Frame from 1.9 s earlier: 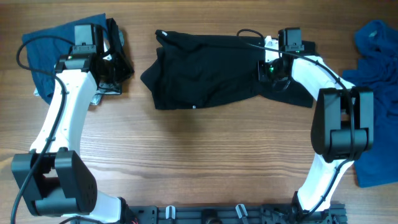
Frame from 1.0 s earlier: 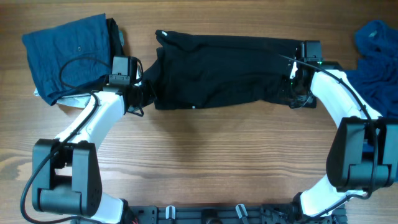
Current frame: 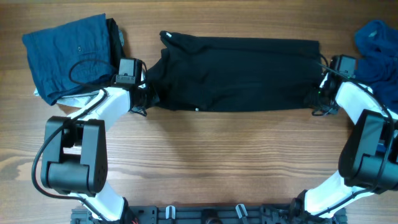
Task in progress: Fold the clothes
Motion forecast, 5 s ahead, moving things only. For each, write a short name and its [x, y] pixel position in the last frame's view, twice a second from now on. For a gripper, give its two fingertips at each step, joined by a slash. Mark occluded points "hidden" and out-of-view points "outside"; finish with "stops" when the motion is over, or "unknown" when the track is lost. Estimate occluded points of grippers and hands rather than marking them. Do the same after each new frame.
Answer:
robot's left gripper: [153, 100]/[153, 100] [148, 88]/[148, 88] [113, 77]/[119, 72] [109, 68]/[131, 54] stops
robot's right gripper: [310, 102]/[319, 106] [309, 101]/[325, 108] [237, 78]/[250, 70] [186, 107]/[194, 93] [191, 99]/[194, 94] [200, 68]/[200, 68] [204, 49]/[220, 34] [197, 74]/[207, 62] [188, 87]/[198, 75] [192, 58]/[193, 56] [200, 54]/[214, 41]

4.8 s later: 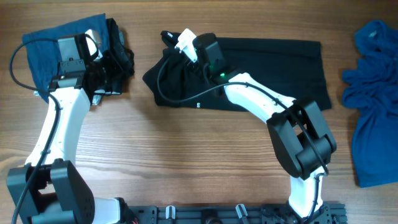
robot's left gripper: [109, 68]/[132, 54] [109, 68]/[132, 54] [109, 68]/[132, 54] [109, 68]/[132, 54] [109, 68]/[132, 54] [109, 68]/[132, 54] [109, 68]/[132, 54] [109, 68]/[132, 54] [109, 68]/[132, 54] [110, 63]/[134, 51] [146, 79]/[156, 78]
robot's right gripper: [191, 52]/[203, 39] [208, 71]/[217, 57] [203, 79]/[210, 66] [225, 63]/[225, 63] [189, 60]/[193, 54] [187, 66]/[192, 56] [190, 60]/[190, 59] [193, 58]/[195, 55] [203, 50]/[220, 37] [273, 51]/[305, 47] [296, 57]/[328, 57]

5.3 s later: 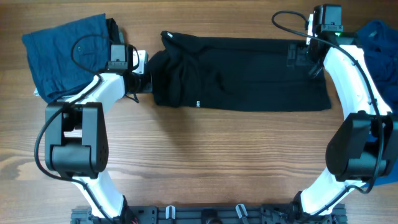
robot's left gripper: [149, 85]/[150, 85] [136, 85]/[153, 84] [147, 14]/[174, 14] [159, 22]/[181, 21] [159, 33]/[175, 33] [183, 44]/[195, 47] [182, 48]/[198, 53] stops
robot's right gripper: [293, 58]/[325, 57] [292, 60]/[323, 60] [289, 56]/[321, 58] [312, 16]/[342, 23] [305, 37]/[329, 43] [304, 37]/[329, 43] [305, 36]/[329, 42] [303, 43]/[322, 48] [295, 44]/[305, 58] [294, 45]/[300, 60] [296, 48]/[301, 62]

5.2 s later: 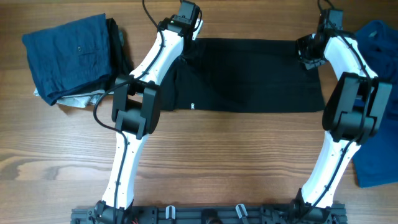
black shirt: [232, 75] [232, 75] [232, 75] [231, 78] [232, 84] [233, 88] stops
robot's left gripper: [181, 48]/[198, 54] [187, 48]/[193, 51] [188, 45]/[188, 45] [177, 43]/[177, 43] [182, 67]/[183, 67] [182, 81]/[183, 81] [180, 96]/[183, 97] [172, 76]/[189, 80] [188, 86]/[189, 87] [179, 102]/[179, 102] [181, 85]/[181, 85]
robot's right gripper: [296, 52]/[299, 60] [298, 55]/[299, 55] [299, 52]/[299, 52] [302, 49]/[302, 49] [314, 75]/[314, 75] [321, 93]/[321, 94] [313, 107]/[314, 107] [313, 86]/[330, 95] [313, 80]/[313, 80] [300, 76]/[300, 76] [299, 73]/[299, 73]

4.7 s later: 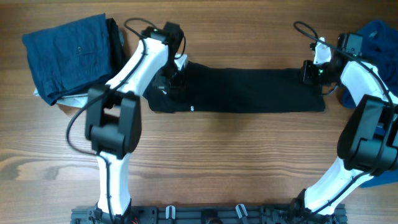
black shirt: [233, 89] [233, 88] [233, 86] [232, 86] [230, 85] [227, 84] [226, 84] [226, 84] [226, 84] [245, 83] [224, 83]
robot's left gripper: [179, 95]/[179, 95] [178, 91]/[178, 91] [176, 99]/[176, 99] [178, 76]/[178, 76] [176, 78]/[176, 78] [166, 67]/[166, 67] [169, 76]/[169, 76] [168, 89]/[175, 89] [165, 73]/[168, 73] [124, 58]/[128, 57] [123, 62]/[127, 61]
robot's right gripper: [297, 75]/[297, 75] [297, 77]/[297, 77] [305, 66]/[306, 66] [314, 60]/[323, 61] [308, 89]/[308, 89] [308, 88]/[309, 88] [318, 66]/[345, 72] [309, 80]/[328, 84] [319, 82]/[320, 82] [340, 67]/[341, 67] [268, 56]/[270, 56]

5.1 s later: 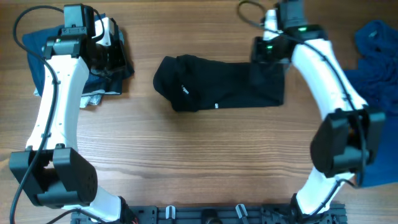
robot's left gripper: [124, 62]/[127, 61] [124, 62]/[128, 61] [123, 62]/[129, 60] [122, 62]/[128, 60] [122, 62]/[129, 60] [121, 62]/[129, 60] [121, 62]/[129, 60] [120, 63]/[131, 60] [135, 66]/[157, 61] [161, 77]/[185, 81] [152, 75]/[176, 80]
robot's right gripper: [253, 55]/[257, 56] [235, 71]/[254, 71] [221, 71]/[242, 70] [224, 76]/[241, 76] [233, 85]/[240, 84] [232, 91]/[232, 91] [230, 91]/[231, 91] [217, 91]/[233, 90] [228, 80]/[252, 79] [236, 78]/[261, 78] [236, 77]/[261, 77]

